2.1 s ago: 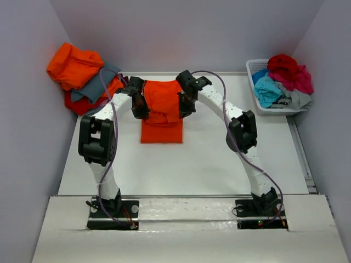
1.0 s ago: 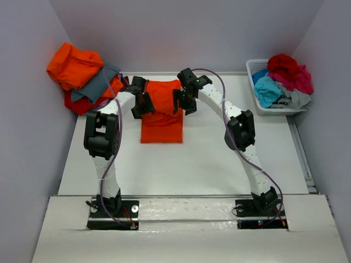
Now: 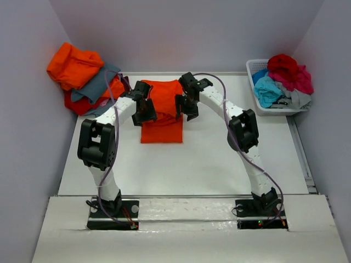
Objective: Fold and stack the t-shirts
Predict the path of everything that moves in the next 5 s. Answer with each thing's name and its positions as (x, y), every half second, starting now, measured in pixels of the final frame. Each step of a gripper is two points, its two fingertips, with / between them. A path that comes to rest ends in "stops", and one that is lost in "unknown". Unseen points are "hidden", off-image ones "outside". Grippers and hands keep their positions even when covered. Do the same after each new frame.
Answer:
robot's left gripper: (142, 125)/(154, 121) (144, 126)/(155, 123) (148, 122)/(158, 119) (147, 111)/(158, 108) (144, 105)/(154, 102) (144, 114)/(155, 111) (150, 122)/(161, 120) (154, 112)/(164, 111) (150, 122)/(160, 120) (152, 115)/(162, 113) (150, 113)/(160, 112)
robot's right gripper: (177, 120)/(187, 120) (174, 121)/(184, 121) (172, 115)/(182, 116) (174, 116)/(184, 116) (175, 114)/(186, 114) (173, 117)/(182, 118) (173, 120)/(181, 121) (175, 118)/(185, 120) (180, 108)/(190, 110) (182, 107)/(191, 110) (184, 113)/(194, 115)

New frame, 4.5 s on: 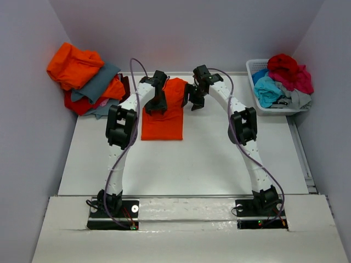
orange t-shirt: (163, 108) (161, 107) (159, 105) (159, 105) (159, 105) (159, 105) (159, 105) (159, 105) (158, 108) (160, 116) (164, 130)
robot's left gripper: (152, 115)/(162, 114) (150, 114)/(160, 112) (144, 110)/(155, 108) (136, 113)/(147, 109) (132, 132)/(143, 128) (129, 130)/(140, 125) (135, 129)/(144, 124) (138, 129)/(147, 124) (145, 137)/(146, 136) (153, 149)/(153, 148) (153, 159)/(154, 159)
robot's right gripper: (182, 107)/(191, 110) (184, 113)/(194, 115) (184, 113)/(194, 115) (174, 129)/(184, 131) (167, 131)/(177, 133) (166, 130)/(176, 133) (166, 133)/(175, 137) (165, 132)/(173, 136) (169, 137)/(171, 138) (178, 140)/(179, 140) (183, 154)/(185, 154)

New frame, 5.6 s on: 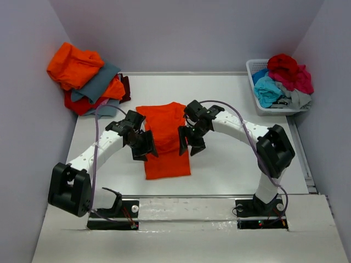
robot's left gripper: (148, 160)/(158, 156) (154, 150)/(164, 147) (154, 146)/(164, 143) (153, 136)/(162, 133) (149, 133)/(159, 131) (148, 144)/(157, 142) (152, 143)/(157, 142) (153, 142)/(158, 141) (152, 142)/(157, 141) (149, 142)/(154, 141) (149, 142)/(154, 141)
robot's right gripper: (180, 155)/(190, 155) (173, 144)/(173, 144) (172, 146)/(172, 146) (173, 143)/(173, 143) (176, 142)/(177, 142) (175, 138)/(176, 138) (175, 138)/(176, 138) (178, 139)/(178, 139) (182, 141)/(183, 141) (185, 137)/(186, 137) (179, 132)/(180, 132)

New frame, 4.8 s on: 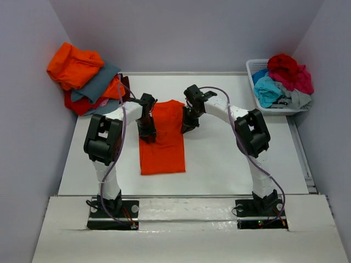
robot's left gripper: (149, 142)/(154, 141) (149, 142)/(154, 141) (148, 142)/(153, 141) (143, 144)/(148, 143) (139, 145)/(144, 143) (137, 143)/(145, 141) (143, 155)/(153, 152) (143, 173)/(153, 170) (148, 174)/(158, 169) (150, 171)/(160, 167) (150, 171)/(158, 167)
robot's right gripper: (181, 133)/(182, 133) (177, 137)/(178, 137) (177, 137)/(178, 138) (180, 138)/(181, 139) (182, 137)/(183, 138) (185, 133)/(186, 133) (188, 142)/(193, 144) (189, 162)/(196, 164) (187, 162)/(194, 165) (185, 161)/(192, 165) (182, 163)/(189, 166)

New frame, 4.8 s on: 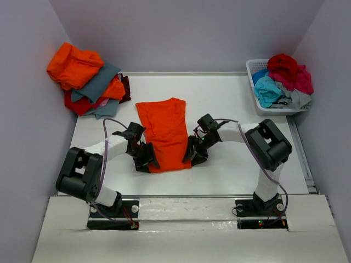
orange t-shirt: (165, 135) (165, 135) (165, 135) (165, 135) (166, 137) (167, 141) (168, 142) (168, 134) (167, 130) (167, 128) (167, 127)
robot's left gripper: (150, 171)/(159, 167) (150, 170)/(155, 168) (150, 170)/(153, 169) (150, 170)/(153, 169) (150, 167)/(150, 167) (153, 173)/(153, 173) (154, 163)/(154, 163) (156, 148)/(156, 148) (149, 132)/(149, 132) (149, 121)/(149, 121) (149, 120)/(149, 120)
robot's right gripper: (182, 162)/(189, 166) (184, 165)/(190, 169) (184, 165)/(190, 169) (184, 164)/(185, 165) (185, 166)/(185, 166) (186, 171)/(187, 171) (187, 165)/(188, 165) (179, 146)/(179, 146) (180, 126)/(181, 126) (180, 117)/(180, 117) (181, 116)/(181, 116)

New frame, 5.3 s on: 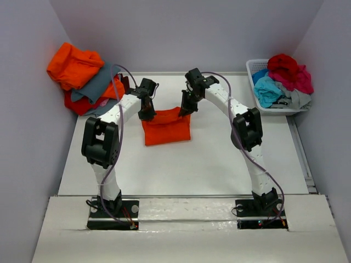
orange t-shirt: (167, 127) (167, 122) (167, 119) (167, 119) (166, 119) (165, 118) (164, 117) (164, 118) (165, 118) (164, 121) (171, 135)
robot's left gripper: (149, 120)/(149, 120) (148, 115)/(148, 115) (140, 116)/(154, 112) (146, 119)/(159, 116) (148, 113)/(160, 110) (140, 108)/(152, 104) (138, 107)/(150, 103) (140, 115)/(153, 111) (150, 127)/(163, 122) (152, 132)/(164, 128) (159, 149)/(172, 147)
robot's right gripper: (180, 116)/(180, 116) (180, 110)/(180, 110) (177, 110)/(189, 112) (180, 114)/(186, 116) (175, 111)/(180, 112) (177, 111)/(183, 113) (181, 113)/(187, 116) (183, 114)/(189, 117) (180, 124)/(186, 126) (178, 134)/(184, 137) (184, 148)/(190, 151)

